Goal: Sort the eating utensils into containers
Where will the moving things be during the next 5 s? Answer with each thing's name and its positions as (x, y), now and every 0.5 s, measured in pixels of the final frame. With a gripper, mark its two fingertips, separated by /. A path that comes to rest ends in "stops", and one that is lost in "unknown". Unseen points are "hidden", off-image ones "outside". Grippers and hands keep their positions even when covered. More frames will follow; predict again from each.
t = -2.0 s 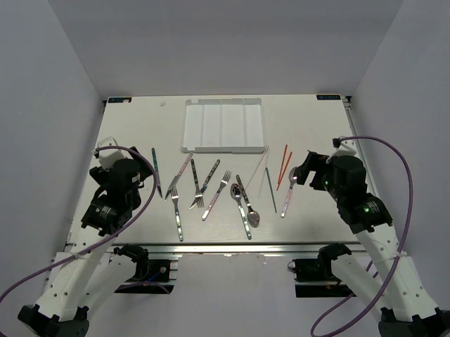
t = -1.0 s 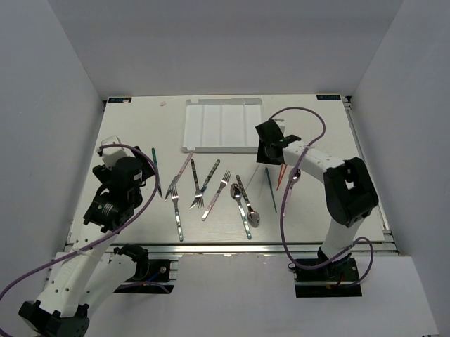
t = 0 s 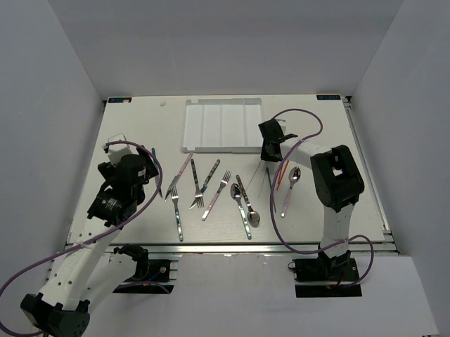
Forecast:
white chopstick: (264, 172) (265, 173) (255, 133) (250, 115) (251, 120) (252, 125) stops
white chopstick: (257, 168) (257, 168) (257, 168) (257, 168) (257, 168) (257, 168) (257, 168) (257, 168) (261, 168) (265, 153) (256, 114)
robot's right gripper: (267, 158)/(269, 159) (268, 158)/(268, 158) (260, 121)/(260, 121) (258, 102)/(258, 102) (254, 109)/(258, 109) (257, 119)/(263, 120) (250, 159)/(257, 160) (255, 161)/(261, 162) (265, 159)/(265, 159) (269, 149)/(269, 149) (250, 105)/(250, 105)

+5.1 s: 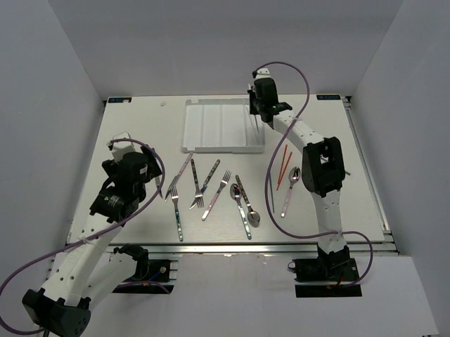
white chopstick: (254, 107) (256, 113) (258, 124) stops
green chopstick: (271, 190) (271, 190) (271, 190) (271, 190) (271, 190) (271, 190) (259, 147) (250, 115) (248, 125) stops
robot's left gripper: (126, 171)/(150, 162) (126, 171)/(151, 162) (126, 171)/(151, 162) (126, 171)/(150, 161) (125, 171)/(150, 161) (126, 171)/(150, 161) (126, 171)/(151, 162) (127, 171)/(151, 162) (128, 171)/(153, 163) (132, 170)/(156, 162) (135, 171)/(160, 164)
robot's right gripper: (254, 105)/(254, 105) (254, 113)/(255, 112) (254, 105)/(274, 106) (266, 174)/(287, 173) (268, 180)/(279, 179) (270, 177)/(270, 177) (260, 138)/(260, 138) (248, 98)/(248, 98) (251, 109)/(266, 108) (304, 138)/(322, 136) (321, 157)/(330, 156)

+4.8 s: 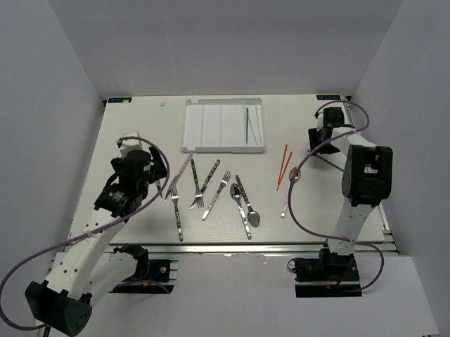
green chopstick: (329, 162) (330, 161) (321, 164) (300, 148) (268, 121) (256, 118) (257, 125) stops
orange chopstick: (283, 164) (283, 164) (283, 164) (283, 164) (283, 164) (283, 164) (283, 164) (283, 164) (283, 164) (280, 164) (274, 149)
robot's right gripper: (315, 154)/(328, 153) (321, 156)/(326, 156) (322, 154)/(322, 154) (301, 143)/(301, 143) (264, 94)/(264, 94) (250, 107)/(255, 108) (261, 103)/(281, 106) (279, 137)/(288, 139) (281, 146)/(287, 148) (284, 149)/(287, 150) (281, 147)/(281, 147)

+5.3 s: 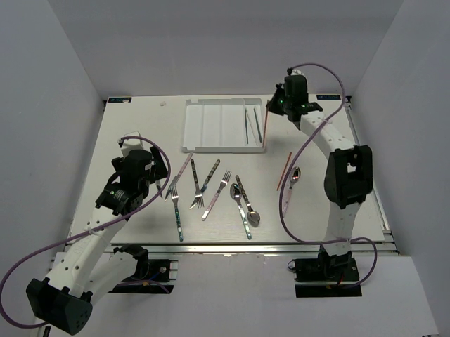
orange chopstick: (266, 124) (253, 119) (248, 128) stops
orange chopstick: (284, 171) (284, 171) (284, 171) (284, 171) (284, 171) (281, 171) (270, 144) (259, 120) (256, 123) (255, 128) (255, 128)
robot's right gripper: (268, 106)/(268, 106) (257, 103)/(258, 104) (268, 108)/(289, 112) (281, 160)/(297, 165) (280, 153)/(294, 157) (287, 154)/(287, 154) (278, 136)/(278, 136) (257, 103)/(257, 103) (250, 101)/(267, 102) (266, 128)/(287, 131) (285, 187)/(305, 193)

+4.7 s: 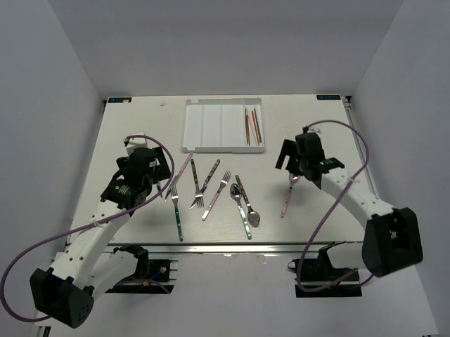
pink-handled spoon: (290, 191) (290, 191) (290, 192) (258, 144) (237, 113) (238, 115) (238, 121) stops
green-handled spoon: (241, 210) (241, 210) (241, 210) (241, 210) (241, 210) (241, 210) (241, 210) (241, 210) (241, 210) (241, 210) (230, 183)
robot's right gripper: (278, 162)/(298, 168) (286, 192)/(303, 198) (291, 193)/(291, 193) (264, 157)/(265, 157) (234, 117)/(235, 117) (237, 118)/(239, 118) (234, 120)/(254, 120) (231, 203)/(242, 199) (237, 213)/(246, 210) (239, 214)/(244, 212) (240, 211)/(240, 211)

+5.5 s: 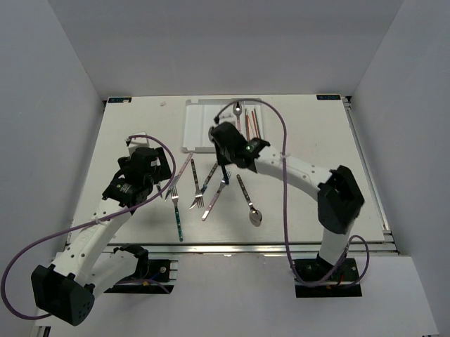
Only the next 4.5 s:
green-handled spoon: (219, 155) (221, 123) (226, 125) stops
black-handled spoon: (249, 201) (249, 201) (249, 201) (249, 201) (249, 201) (249, 201) (250, 201) (246, 201) (251, 194) (257, 188)
robot's left gripper: (139, 174)/(164, 167) (139, 173)/(163, 167) (139, 173)/(163, 167) (150, 172)/(174, 165) (215, 174)/(239, 172) (232, 183)/(250, 179) (242, 189)/(247, 188) (246, 190)/(248, 190) (260, 178)/(262, 179) (268, 177)/(270, 179)
robot's right gripper: (220, 158)/(222, 157) (230, 119)/(231, 119) (232, 115)/(234, 115) (235, 103)/(256, 103) (285, 153)/(308, 156) (288, 156)/(310, 159) (289, 156)/(311, 159) (291, 156)/(312, 160) (271, 163)/(285, 164) (265, 166)/(271, 167)

